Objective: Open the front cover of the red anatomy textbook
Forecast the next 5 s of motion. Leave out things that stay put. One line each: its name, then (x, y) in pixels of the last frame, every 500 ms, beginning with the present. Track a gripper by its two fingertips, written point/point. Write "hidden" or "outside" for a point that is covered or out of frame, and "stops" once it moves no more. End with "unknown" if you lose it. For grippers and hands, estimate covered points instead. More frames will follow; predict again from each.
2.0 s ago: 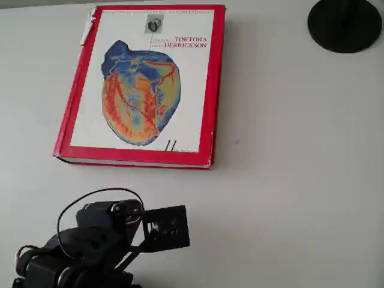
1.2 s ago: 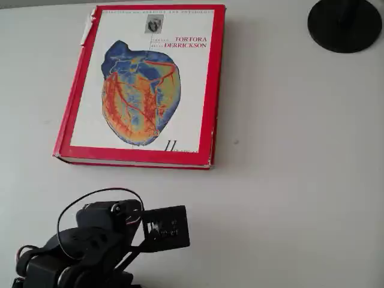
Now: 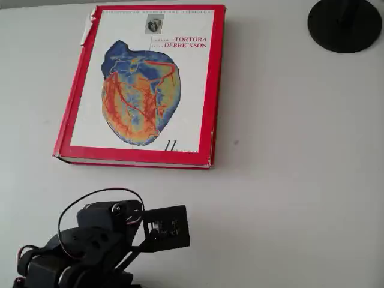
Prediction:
red anatomy textbook front cover: (145, 83) (145, 83) (145, 83) (145, 83) (145, 83) (144, 81) (137, 72) (125, 62) (89, 57) (59, 58) (39, 63)
black robot gripper: (139, 204)/(138, 223) (141, 185)/(146, 204) (154, 154)/(160, 178) (182, 146)/(187, 169) (199, 142)/(202, 166) (198, 138)/(199, 162) (179, 116)/(181, 140) (153, 85)/(156, 111) (91, 37)/(106, 79) outside outside

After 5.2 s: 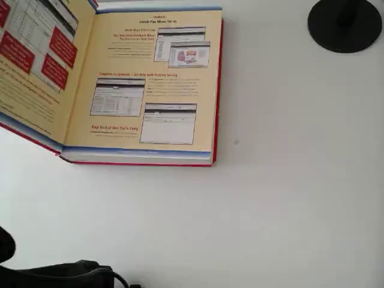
red anatomy textbook front cover: (32, 65) (28, 74) (28, 86) stops
black robot gripper: outside outside outside outside outside (38, 33)/(68, 107) (81, 86)/(101, 140) (139, 164)/(146, 189) (144, 197)/(145, 213) (150, 206)/(146, 220) (150, 207)/(146, 221)

